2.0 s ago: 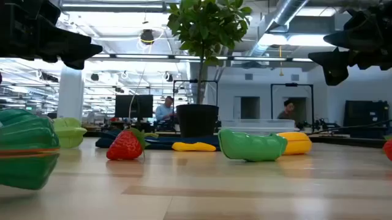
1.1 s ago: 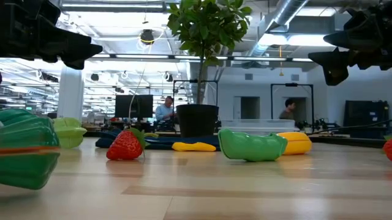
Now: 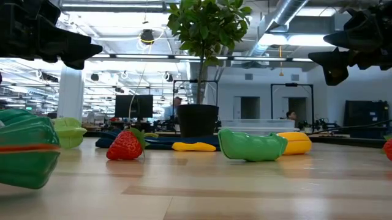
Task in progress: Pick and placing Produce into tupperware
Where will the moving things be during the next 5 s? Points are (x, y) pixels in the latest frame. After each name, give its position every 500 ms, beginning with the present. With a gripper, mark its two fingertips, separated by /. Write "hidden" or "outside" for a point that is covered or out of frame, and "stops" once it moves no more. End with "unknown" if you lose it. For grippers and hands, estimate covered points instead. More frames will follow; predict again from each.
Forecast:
robot's left gripper: (101, 49)/(91, 43) (101, 50)/(91, 43) (101, 49)/(91, 43) (102, 48)/(92, 42) (103, 53)/(95, 38) (105, 60)/(104, 42) (106, 61)/(104, 43) (105, 59)/(103, 41) stops
robot's right gripper: (322, 42)/(309, 57) (322, 42)/(309, 57) (322, 42)/(309, 57) (319, 36)/(307, 53) outside/(311, 19) outside/(309, 23) (314, 14)/(305, 36) (306, 29)/(301, 50) outside/(311, 22) (382, 38)/(383, 74) outside/(364, 36)

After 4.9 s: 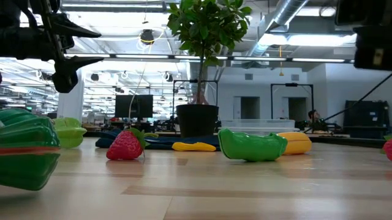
robot's right gripper: outside/(357, 29) (382, 60)/(382, 78) outside outside outside outside outside outside outside outside (365, 51)/(358, 63)

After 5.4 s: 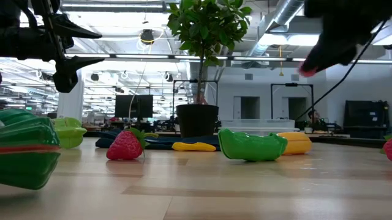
small red toy fruit: (307, 70) (279, 101) (273, 111) (271, 114) (271, 114) hidden hidden hidden hidden hidden hidden
robot's left gripper: (104, 59)/(101, 40) (104, 59)/(101, 40) (104, 60)/(102, 41) (105, 60)/(103, 42) (105, 60)/(103, 42) (105, 60)/(103, 42) (105, 60)/(103, 41) (93, 55)/(86, 31) (74, 75)/(71, 52) (55, 98)/(56, 81) (43, 119)/(45, 107)
robot's right gripper: (302, 72)/(302, 76) (274, 105)/(278, 103) (268, 116)/(272, 115) (267, 115)/(271, 114) (267, 115)/(271, 114) (264, 115)/(271, 113) (267, 83)/(271, 87) (320, 49)/(317, 61) (343, 44)/(339, 59) (367, 47)/(362, 61) (364, 50)/(360, 62)

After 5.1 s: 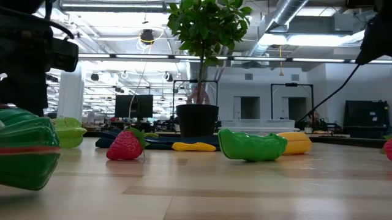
light green toy starfruit: (66, 133) (66, 133) (66, 133) (66, 133) (66, 133) (66, 131) (70, 132) (72, 133) (72, 133) (74, 133) (78, 133)
robot's left gripper: (41, 120)/(43, 108) (60, 117)/(69, 107) (53, 123)/(66, 113) (56, 122)/(67, 108) (46, 129)/(56, 116) (43, 146)/(54, 136) (48, 145)/(56, 133) (59, 142)/(69, 132) (59, 142)/(69, 132) (65, 139)/(71, 133) (70, 136)/(75, 129)
robot's right gripper: (363, 50)/(358, 62) (360, 47)/(356, 60) (359, 43)/(355, 57) (359, 42)/(355, 56) (359, 42)/(355, 56) (355, 41)/(352, 55) (355, 41)/(352, 55) (356, 41)/(352, 55) (352, 41)/(349, 55) stops

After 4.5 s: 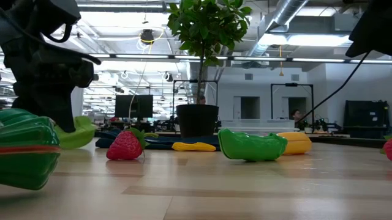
light green toy starfruit: (74, 133) (78, 133) (103, 107) (129, 81) (158, 54) (194, 44) (253, 61) (266, 88) (257, 104) (253, 109) (252, 111)
robot's left gripper: (65, 139)/(71, 133) (70, 136)/(75, 129) (84, 124)/(87, 116) (126, 87)/(127, 73) (157, 61)/(158, 48) (187, 49)/(189, 38) (255, 62)/(261, 54) (263, 92)/(271, 88) (251, 107)/(258, 105) (246, 110)/(254, 109) (245, 110)/(254, 109)
robot's right gripper: (352, 41)/(349, 55) (352, 41)/(349, 55) (352, 41)/(349, 55) (352, 41)/(349, 54) (357, 38)/(353, 53) (356, 34)/(352, 49) (363, 19)/(357, 38) outside/(383, 24) outside/(384, 22) stops

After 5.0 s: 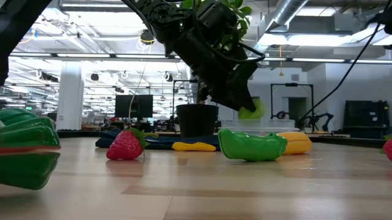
light green toy starfruit: (252, 111) (250, 129) stops
robot's left gripper: (245, 110)/(254, 109) (248, 110)/(256, 107) (208, 86)/(210, 83) (151, 87)/(150, 85) (117, 69)/(119, 65) (116, 64)/(119, 61) stops
robot's right gripper: outside/(384, 20) outside/(384, 22) (390, 22)/(380, 41) outside outside outside outside outside outside outside outside

